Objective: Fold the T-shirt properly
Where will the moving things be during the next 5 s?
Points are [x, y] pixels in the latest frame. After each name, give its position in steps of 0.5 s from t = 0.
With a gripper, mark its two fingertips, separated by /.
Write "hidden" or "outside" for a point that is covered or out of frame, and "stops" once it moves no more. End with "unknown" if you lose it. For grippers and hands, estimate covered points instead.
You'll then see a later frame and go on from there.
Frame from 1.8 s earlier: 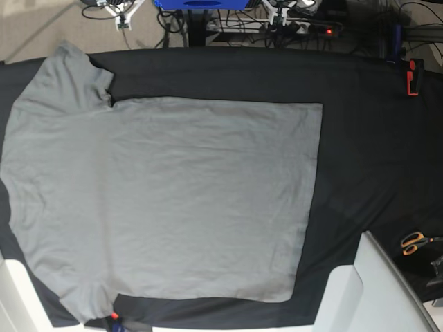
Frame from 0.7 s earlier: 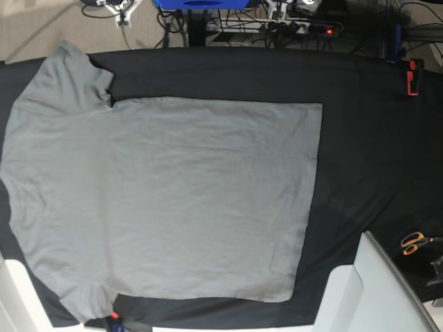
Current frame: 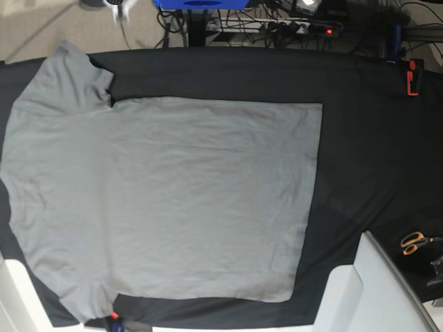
robot's left gripper: outside outside [334, 35]/[334, 35] [371, 94]/[367, 94] [365, 110]/[361, 109] [365, 109]/[361, 109] [364, 108]/[360, 107] [349, 103]/[323, 107] [323, 117]/[297, 121] [311, 119]/[286, 122] [293, 113]/[292, 113]
robot's right gripper: outside [70, 2]/[70, 2] [41, 50]/[41, 50] [29, 86]/[3, 81] [54, 85]/[33, 75] [50, 83]/[31, 72] [64, 83]/[50, 77] [63, 74]/[62, 74] stops

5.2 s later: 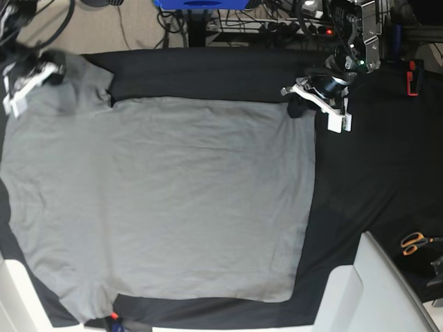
grey T-shirt: [151, 192] [152, 205] [152, 217] [154, 223] [154, 227] stops
robot's left gripper: [294, 114]/[293, 114] [288, 137]/[287, 137] [297, 170]/[296, 171] [296, 188]/[295, 189] [294, 197]/[293, 197] [297, 204]/[296, 204] [298, 203]/[297, 203] [298, 201]/[297, 201] [321, 200]/[287, 209] [334, 167]/[294, 169] [327, 131]/[294, 135]
robot's right gripper: [58, 84]/[58, 84] [38, 120]/[38, 120] [31, 162]/[31, 162] [41, 192]/[41, 191] [51, 211]/[50, 211] [56, 226]/[56, 226] [59, 219]/[59, 219] [58, 228]/[58, 228] [69, 235]/[49, 228] [6, 213]/outside [21, 171]/[19, 150]

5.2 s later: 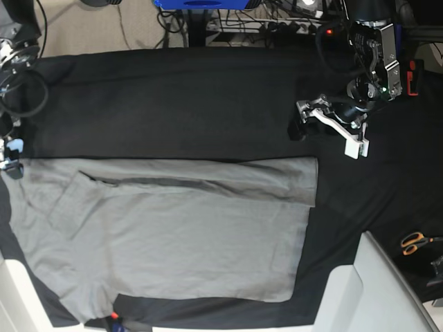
grey T-shirt: [154, 230] [154, 230] [154, 230] [154, 230] [154, 230] [154, 230] [155, 228] [156, 218] [158, 199] [161, 176] [161, 163]
robot's left gripper: [326, 132]/[293, 136] [319, 141]/[286, 146] [315, 151]/[284, 159] [316, 156]/[287, 168] [313, 165]/[288, 182] [307, 166]/[287, 180] [288, 167]/[288, 167] [293, 148]/[292, 148] [300, 122]/[299, 122] [302, 93]/[301, 93] [307, 77]/[306, 77]
robot's right gripper: [15, 175]/[16, 153] [18, 187]/[18, 168] [22, 177]/[22, 176] [22, 173]/[22, 172] [24, 171]/[24, 171] [24, 171]/[24, 171] [24, 172]/[24, 171] [16, 165]/[15, 164] [15, 142]/[15, 141] [12, 115]/[12, 114] [16, 96]/[16, 95]

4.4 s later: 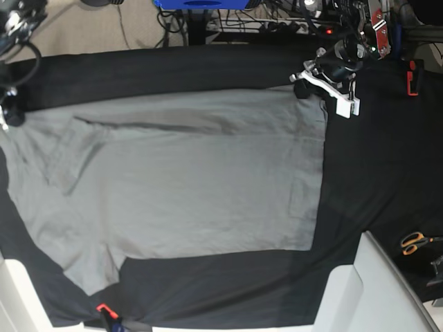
grey T-shirt: [161, 179] [161, 165] [161, 151] [161, 149] stops
robot's left gripper: [301, 96]/[301, 96] [305, 78]/[304, 78] [310, 74]/[310, 74] [311, 74]/[310, 74] [373, 65]/[346, 75] [386, 124]/[353, 124] [385, 119]/[352, 118] [384, 119]/[351, 118] [383, 121]/[350, 120] stops
robot's right gripper: [15, 125]/[15, 124] [16, 98]/[15, 97] [14, 83]/[14, 82] [14, 84]/[13, 81] outside outside [14, 182]/outside [17, 179]/[12, 176] [19, 180]/[19, 180] [10, 182]/[9, 182] [7, 169]/[6, 168]

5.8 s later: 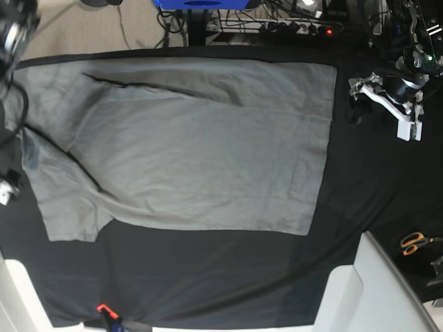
robot's left gripper: [383, 123]/[350, 122] [385, 122]/[352, 122] [385, 122]/[352, 122] [386, 122]/[354, 121] [390, 134]/[357, 134] [366, 182]/[337, 186] [327, 202]/[299, 211] [323, 200]/[296, 209] [306, 193]/[291, 198] [301, 189]/[300, 190] [323, 173]/[322, 173]
robot's right gripper: [17, 197]/outside [48, 193]/[29, 185] [33, 192]/[15, 183] [47, 191]/[31, 186] [39, 189]/[39, 188] [43, 190]/[42, 189] stops

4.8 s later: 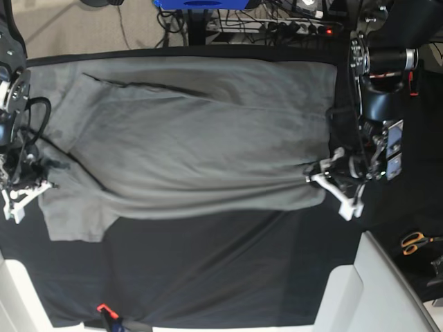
grey T-shirt: [166, 140] [167, 138] [167, 139] [167, 139] [167, 139] [167, 140] [167, 140] [180, 151] stops
robot's left gripper: [314, 180]/[314, 180] [330, 174]/[314, 177] [372, 194]/[342, 206] [343, 200]/[315, 215] [324, 207]/[297, 224] [307, 212]/[296, 217] [309, 219]/[308, 219] [326, 241]/[325, 241] [323, 241]/[322, 242] [324, 247]/[323, 247] [323, 231]/[322, 231]
robot's right gripper: [43, 189]/[42, 189] [43, 189]/[42, 189] [43, 189]/[43, 189] [43, 189]/[42, 189] [43, 189]/[42, 189] [42, 188]/[42, 188] [42, 188]/[42, 187] [43, 216]/[42, 216] [39, 232]/[38, 232] [40, 238]/[39, 238] [54, 225]/[53, 225]

